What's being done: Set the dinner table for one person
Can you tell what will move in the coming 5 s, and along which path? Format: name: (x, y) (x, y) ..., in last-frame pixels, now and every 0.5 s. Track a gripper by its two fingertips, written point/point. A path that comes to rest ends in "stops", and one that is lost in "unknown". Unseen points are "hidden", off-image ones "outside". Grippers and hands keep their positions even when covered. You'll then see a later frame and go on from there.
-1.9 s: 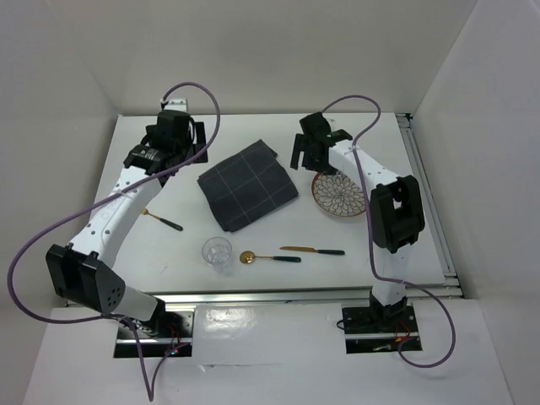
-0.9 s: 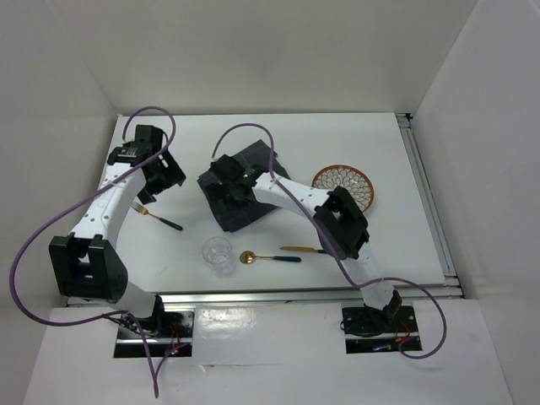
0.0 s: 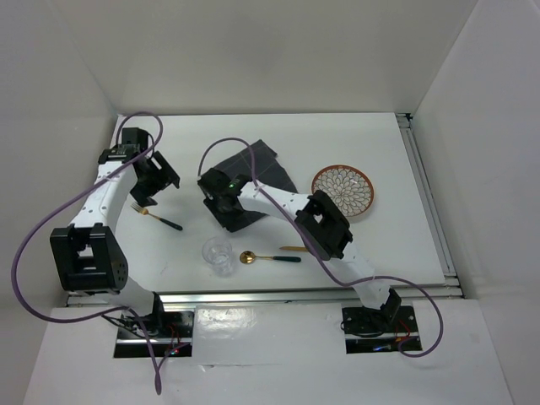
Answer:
dark checked cloth placemat: (247, 186) (246, 182) (249, 174) (250, 172) (251, 171) (253, 171) (252, 166) (235, 158) (234, 165) (229, 160) (250, 172)
robot's left gripper: (156, 202)/(176, 186) (169, 195)/(187, 182) (183, 183)/(196, 176) (198, 185)/(213, 179) (201, 193)/(220, 187) (212, 189)/(225, 185) (217, 176)/(217, 176) (197, 122)/(197, 122) (179, 126)/(179, 126) (193, 96)/(193, 96) (184, 117)/(204, 111)
robot's right gripper: (224, 225)/(232, 219) (232, 216)/(232, 216) (238, 153)/(238, 153) (244, 151)/(244, 151) (250, 148)/(250, 148) (256, 146)/(256, 146) (261, 143)/(261, 143) (279, 125)/(279, 125) (290, 132)/(290, 132) (286, 130)/(286, 130) (313, 148)/(313, 148)

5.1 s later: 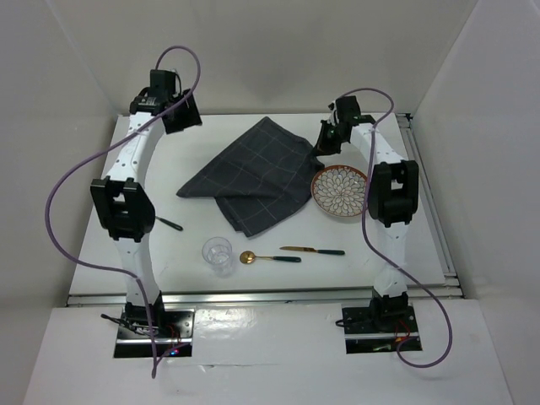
dark checked cloth placemat: (256, 176) (256, 176) (256, 176) (239, 167) (239, 165) (241, 167) (249, 175) (254, 185) (254, 185) (254, 185) (259, 186)
patterned plate with brown rim: (343, 191) (343, 191) (343, 191) (343, 191) (343, 191) (343, 191) (343, 191) (343, 191) (343, 191) (343, 191) (361, 184)
robot's left gripper: (183, 129)/(200, 123) (165, 192)/(184, 180) (181, 193)/(189, 187) (173, 137)/(173, 137) (171, 159)/(188, 147) (175, 207)/(193, 196) (189, 205)/(189, 205) (175, 210)/(197, 200) (206, 180)/(225, 175) (213, 195)/(230, 192) (218, 197)/(233, 195)
robot's right gripper: (312, 154)/(312, 154) (308, 150)/(308, 150) (306, 149)/(306, 149) (307, 152)/(307, 152) (292, 165)/(292, 165) (294, 176)/(294, 176) (304, 191)/(304, 191) (311, 191)/(332, 199) (363, 195)/(380, 212) (355, 207)/(361, 216) (376, 201)/(376, 202)

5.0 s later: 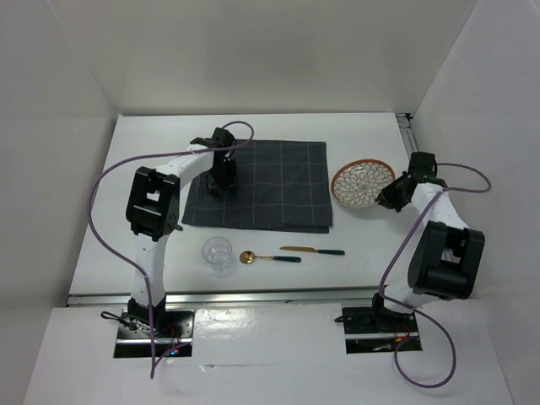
patterned plate with brown rim: (363, 183) (332, 160) (282, 168) (267, 177) stops
gold fork with dark handle: (157, 217) (157, 217) (157, 217) (157, 217) (157, 217) (157, 217) (179, 188) (212, 185) stops
robot's left gripper: (219, 197)/(234, 195) (231, 197)/(246, 196) (194, 181)/(220, 176) (156, 214)/(180, 200) (154, 228)/(174, 212) (166, 231)/(176, 220) (182, 201)/(182, 201) (220, 195)/(220, 195) (209, 199)/(227, 200) (178, 155)/(198, 150) (183, 179)/(201, 174)
robot's right gripper: (378, 200)/(379, 201) (368, 166)/(368, 167) (305, 179)/(306, 180) (289, 184)/(290, 185) (280, 172)/(297, 185) (303, 146)/(323, 157) (312, 157)/(334, 167) (286, 178)/(309, 183) (266, 203)/(290, 202) (227, 245)/(248, 235) (215, 251)/(236, 242)

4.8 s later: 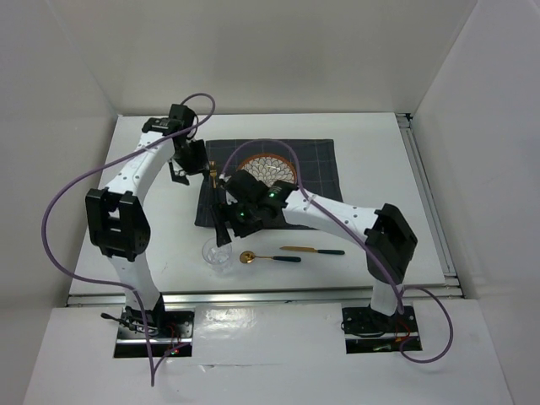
clear drinking glass: (219, 255) (219, 258) (252, 181) (302, 153) (319, 147) stops
gold spoon with dark handle: (270, 257) (270, 257) (270, 257) (270, 257) (270, 257) (270, 257) (270, 257) (270, 257) (263, 250) (269, 220) (305, 193)
robot's left gripper: (188, 182)/(206, 178) (168, 174)/(185, 166) (163, 168)/(181, 159) (162, 168)/(181, 160) (163, 170)/(181, 161) (163, 170)/(183, 162) (170, 174)/(190, 166) stops
robot's right gripper: (219, 245)/(240, 236) (226, 251)/(230, 249) (259, 182)/(259, 182) (336, 137)/(336, 137) (325, 148)/(336, 153) (303, 169)/(323, 170) (274, 266)/(288, 252) (272, 260)/(282, 248) (274, 257)/(276, 255) (261, 219)/(264, 217) (306, 198)/(309, 198)

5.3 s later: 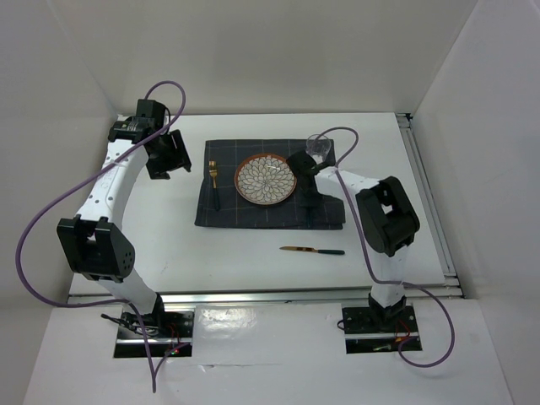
gold knife with dark handle: (312, 251) (312, 251) (312, 251) (312, 251) (312, 256) (310, 266) (306, 266) (301, 262) (317, 215) (323, 194) (321, 192)
robot's left gripper: (169, 177)/(189, 169) (169, 177)/(189, 170) (172, 178)/(191, 171) (177, 175)/(197, 169) (184, 178)/(204, 172) (188, 180)/(208, 174) stops
robot's right gripper: (309, 206)/(312, 206) (309, 196)/(313, 196) (305, 195)/(324, 194) (308, 235)/(329, 236) (297, 253)/(319, 255) (288, 266)/(313, 262) (296, 270)/(309, 266) (301, 259)/(301, 259) (320, 210)/(320, 210) (324, 188)/(324, 188) (313, 179)/(338, 180)

